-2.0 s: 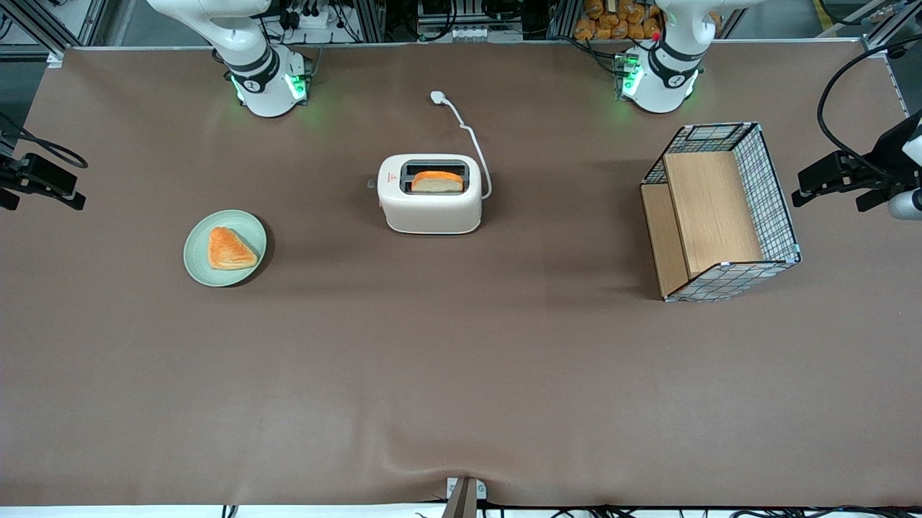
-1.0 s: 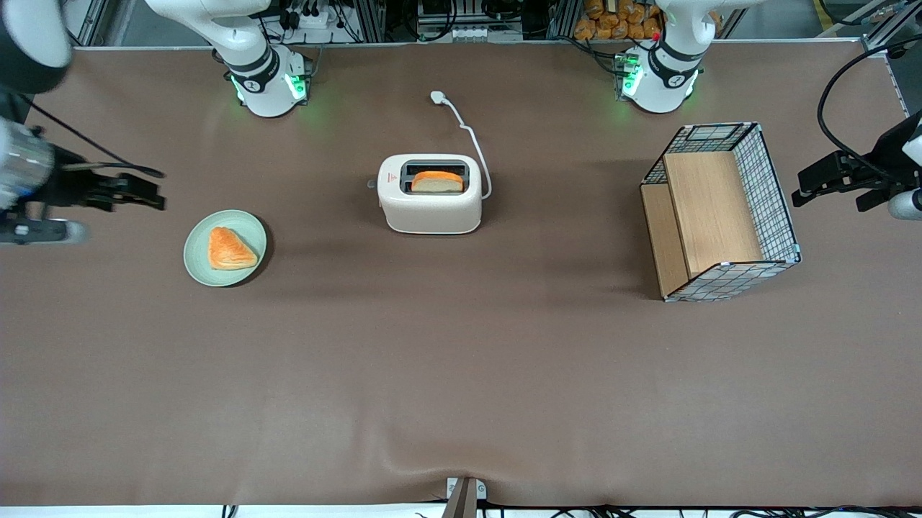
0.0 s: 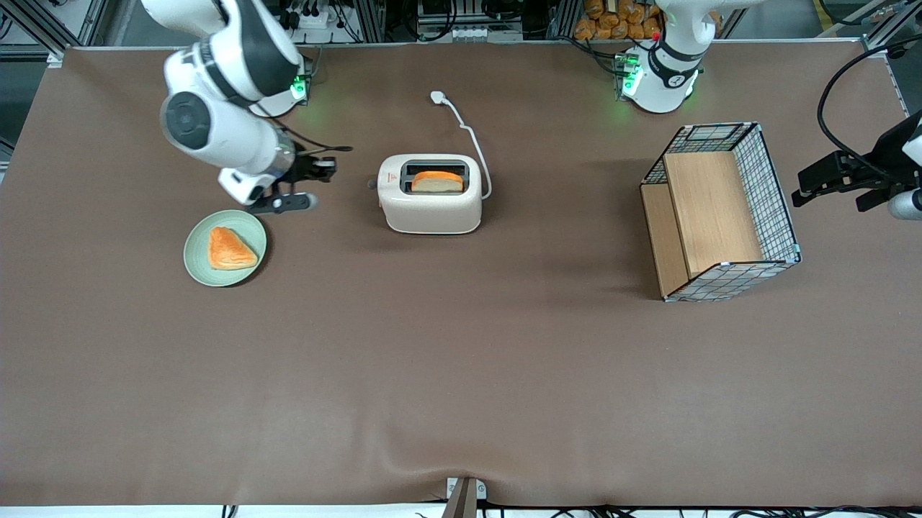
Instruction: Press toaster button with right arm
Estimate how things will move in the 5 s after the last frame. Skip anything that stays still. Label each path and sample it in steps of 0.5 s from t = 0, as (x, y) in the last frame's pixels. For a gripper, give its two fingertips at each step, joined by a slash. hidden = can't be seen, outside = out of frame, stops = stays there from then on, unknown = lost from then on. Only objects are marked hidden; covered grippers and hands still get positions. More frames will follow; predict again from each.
gripper: (327, 178)/(327, 178) (348, 172)/(349, 172) (360, 171)/(361, 171) (358, 178)/(358, 178) (364, 180)/(364, 180) (370, 182)/(371, 182) (373, 187)/(373, 187) (374, 191)/(375, 191) stops

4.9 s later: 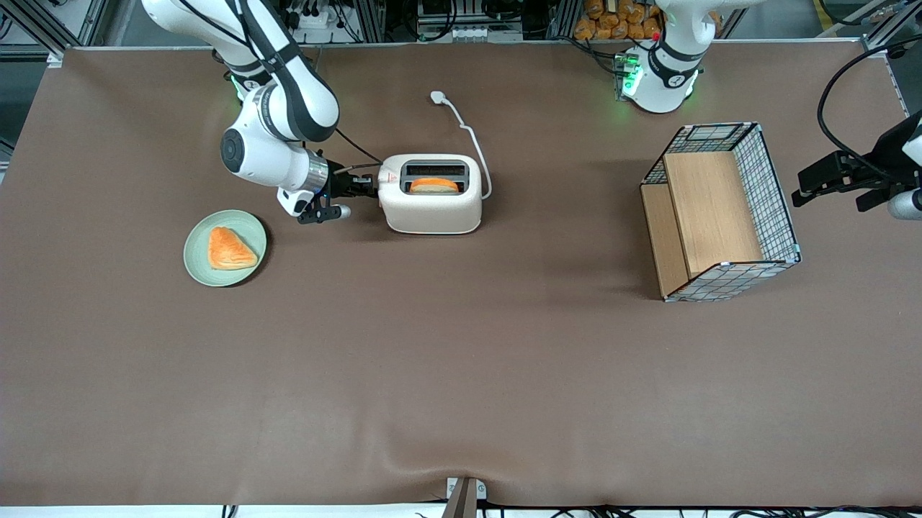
gripper: (376, 193)/(377, 193) (377, 193)/(377, 193) (376, 194)/(377, 194) (369, 195)/(370, 195) (325, 202)/(333, 200) (226, 212)/(262, 204) (107, 216)/(163, 210) (62, 191)/(124, 187) (63, 176)/(123, 173) (55, 185)/(116, 182) (49, 191)/(111, 188)

